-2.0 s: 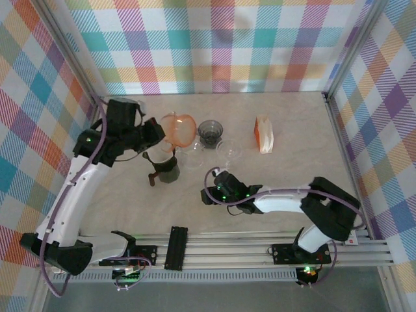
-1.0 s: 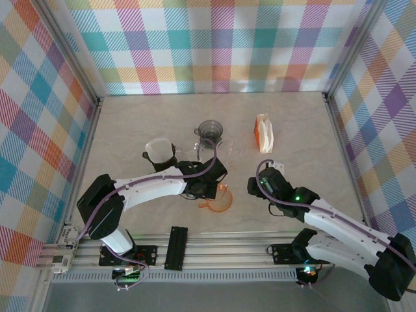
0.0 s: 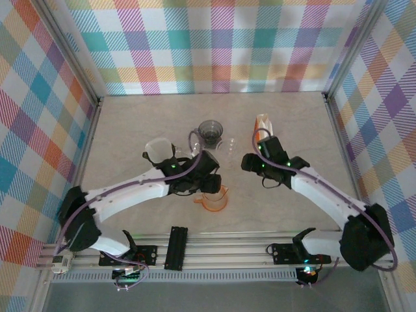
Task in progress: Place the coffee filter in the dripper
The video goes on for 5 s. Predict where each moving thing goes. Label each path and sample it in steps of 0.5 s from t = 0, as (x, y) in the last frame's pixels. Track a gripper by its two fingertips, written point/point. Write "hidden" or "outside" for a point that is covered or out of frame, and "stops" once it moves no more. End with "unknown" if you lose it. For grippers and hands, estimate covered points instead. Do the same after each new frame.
clear dripper: (229, 151) (229, 151) (231, 149) (239, 155) (220, 179) (214, 183) stops
robot's left gripper: (197, 181)/(215, 184) (180, 185)/(203, 188) (178, 186)/(201, 188) (177, 185)/(200, 187) (169, 184)/(192, 185) (168, 184)/(191, 186) (167, 185)/(191, 186) (167, 184)/(191, 186) stops
robot's right gripper: (246, 163)/(262, 167) (239, 148)/(249, 151) (241, 146)/(242, 146) (248, 152)/(250, 152) (231, 173)/(232, 173) (224, 178)/(225, 177) (224, 180)/(225, 180) (219, 179)/(231, 178) (219, 171)/(237, 169) (253, 144)/(265, 147) (257, 132)/(263, 134)

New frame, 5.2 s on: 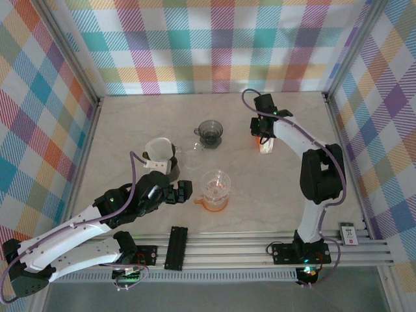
white paper coffee filter: (264, 134) (264, 134) (264, 134) (265, 136) (263, 139) (240, 162) (232, 180) (223, 182) (217, 181) stops
robot's right gripper: (256, 130)/(262, 131) (258, 129)/(262, 130) (260, 129)/(261, 129) (262, 132)/(262, 132) (262, 135)/(263, 135) (244, 156)/(244, 156) (234, 177)/(234, 176) (220, 174)/(220, 173) (210, 180)/(211, 180) (203, 184)/(215, 178) (213, 180)/(230, 173)

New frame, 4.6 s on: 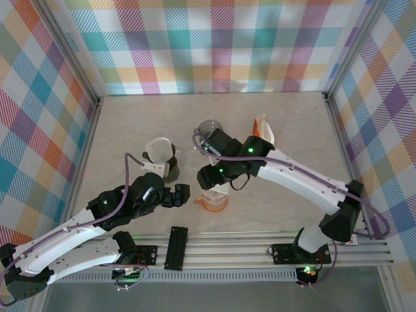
robot's left gripper: (163, 185)/(186, 187) (172, 180)/(196, 183) (179, 180)/(202, 182) (186, 179)/(205, 180) (186, 181)/(203, 180) (191, 179)/(198, 178) (195, 172)/(201, 172) (191, 171)/(206, 170) (189, 175)/(206, 174) (189, 181)/(204, 180) (191, 180)/(205, 178)
robot's right gripper: (203, 182)/(217, 176) (215, 178)/(229, 173) (222, 175)/(222, 175) (222, 176)/(223, 176) (219, 175)/(230, 170) (224, 175)/(225, 174) (223, 180)/(224, 180) (218, 179)/(234, 175) (220, 178)/(239, 174) (216, 185)/(235, 180) (216, 188)/(234, 183)

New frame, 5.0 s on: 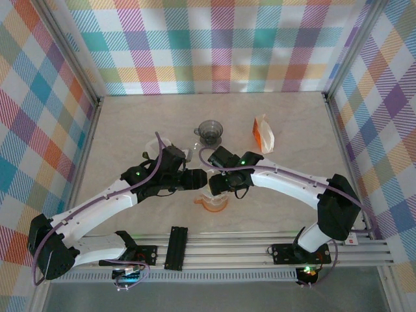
robot's left gripper: (192, 180)/(205, 178) (195, 181)/(205, 180) (197, 181)/(203, 181) (196, 182)/(203, 181) (197, 182)/(203, 181) (197, 182)/(203, 181) (197, 182)/(203, 181) (192, 182)/(205, 181) (182, 177)/(203, 175) (167, 184)/(188, 181) (161, 185)/(183, 182)
robot's right gripper: (216, 188)/(234, 183) (216, 188)/(234, 183) (216, 188)/(234, 183) (216, 187)/(234, 182) (216, 187)/(235, 182) (216, 188)/(235, 183) (218, 179)/(237, 174) (226, 174)/(246, 170) (224, 167)/(244, 164) (205, 139)/(223, 137) (202, 132)/(216, 131)

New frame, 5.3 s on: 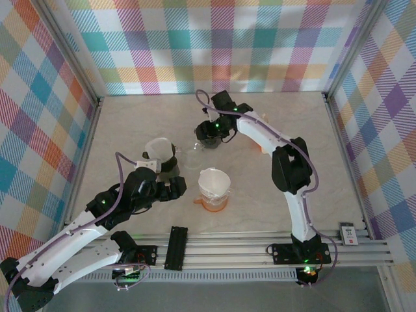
clear glass pitcher with wooden handle: (191, 154) (191, 154) (191, 154) (190, 153) (197, 153) (214, 155) (242, 163) (262, 172) stops
robot's right gripper: (198, 137)/(209, 136) (195, 142)/(204, 140) (196, 143)/(202, 141) (197, 144)/(200, 143) (204, 144)/(205, 143) (224, 147)/(225, 147) (257, 157)/(258, 157) (274, 170)/(275, 170) (259, 159)/(273, 161) (224, 130)/(240, 133) (213, 132)/(226, 134)

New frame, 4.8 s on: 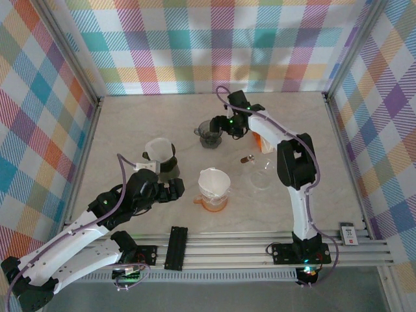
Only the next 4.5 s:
smoky grey dripper: (210, 133) (211, 135) (222, 142) (236, 148) (249, 153) stops
robot's left gripper: (157, 186)/(180, 183) (158, 186)/(180, 183) (157, 186)/(180, 183) (157, 186)/(180, 183) (158, 186)/(180, 183) (158, 186)/(180, 183) (152, 180)/(175, 176) (147, 179)/(170, 174) (141, 178)/(165, 173) (139, 177)/(164, 172)
robot's right gripper: (213, 130)/(229, 133) (219, 135)/(225, 136) (233, 139)/(234, 139) (250, 150)/(251, 150) (256, 156)/(265, 157) (252, 139)/(268, 142) (246, 169)/(265, 169) (241, 197)/(258, 193) (224, 220)/(238, 212) (217, 214)/(231, 206)

